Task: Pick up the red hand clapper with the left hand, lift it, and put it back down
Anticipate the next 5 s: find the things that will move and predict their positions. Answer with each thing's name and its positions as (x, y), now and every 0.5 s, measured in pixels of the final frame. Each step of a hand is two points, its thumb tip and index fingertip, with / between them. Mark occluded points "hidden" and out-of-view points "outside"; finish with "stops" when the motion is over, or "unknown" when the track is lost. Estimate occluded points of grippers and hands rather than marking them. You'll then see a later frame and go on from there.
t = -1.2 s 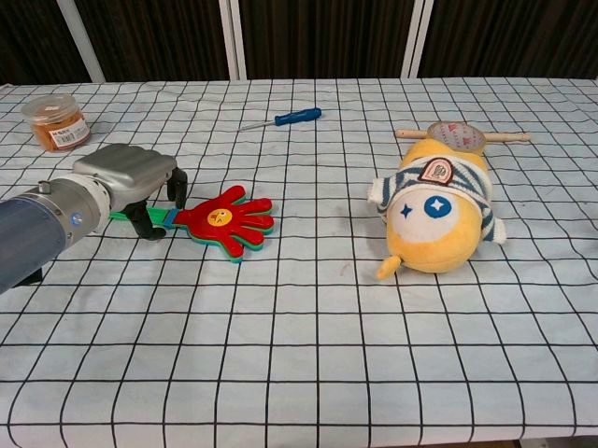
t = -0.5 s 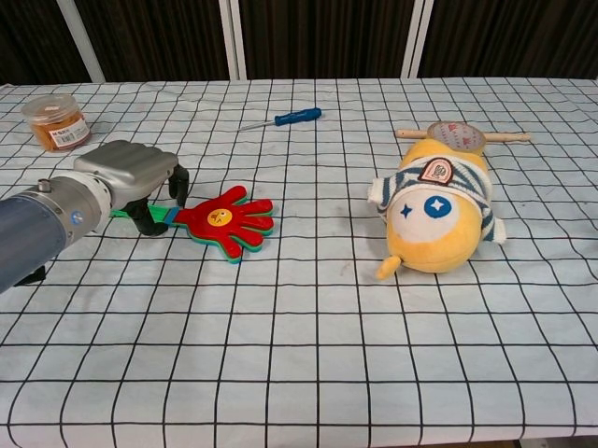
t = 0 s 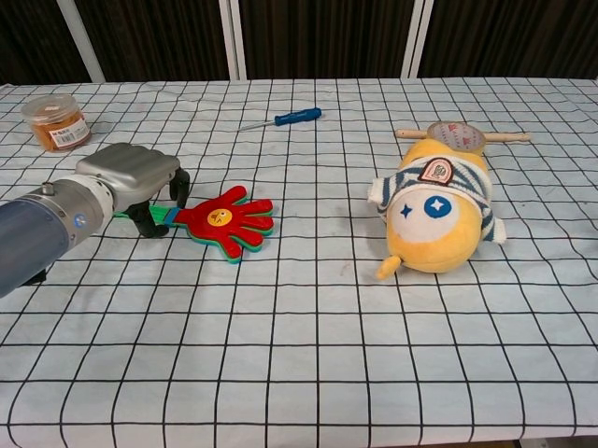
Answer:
red hand clapper: (194, 221) (194, 221) (195, 220) (196, 215) (199, 207) (211, 186) (230, 146) (249, 103) (242, 113) (249, 91) (231, 49)
left robot hand: (166, 231)/(182, 206) (167, 231)/(183, 207) (168, 228)/(183, 205) (172, 226)/(184, 204) (178, 223)/(186, 201) (198, 206)/(204, 181) (219, 173)/(224, 145) (234, 137)/(238, 107) (228, 145)/(233, 115) (230, 127)/(235, 95) (216, 86)/(217, 51)

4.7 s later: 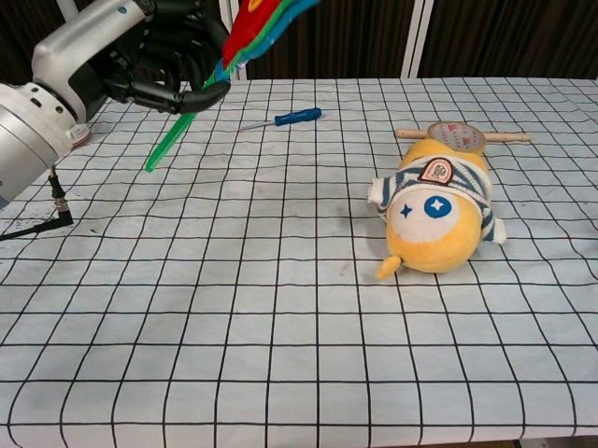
red hand clapper: (240, 49) (224, 49) (222, 149) (234, 0) hidden (205, 148) hidden hidden (200, 113) (179, 209) (167, 228)
left robot hand: (229, 85)/(229, 52) (207, 86)/(209, 50) (204, 175)/(218, 143) (224, 44)/(219, 11) outside (188, 169)/(205, 139) outside outside (182, 138)/(193, 106) (166, 223)/(184, 197) (155, 242)/(174, 217)

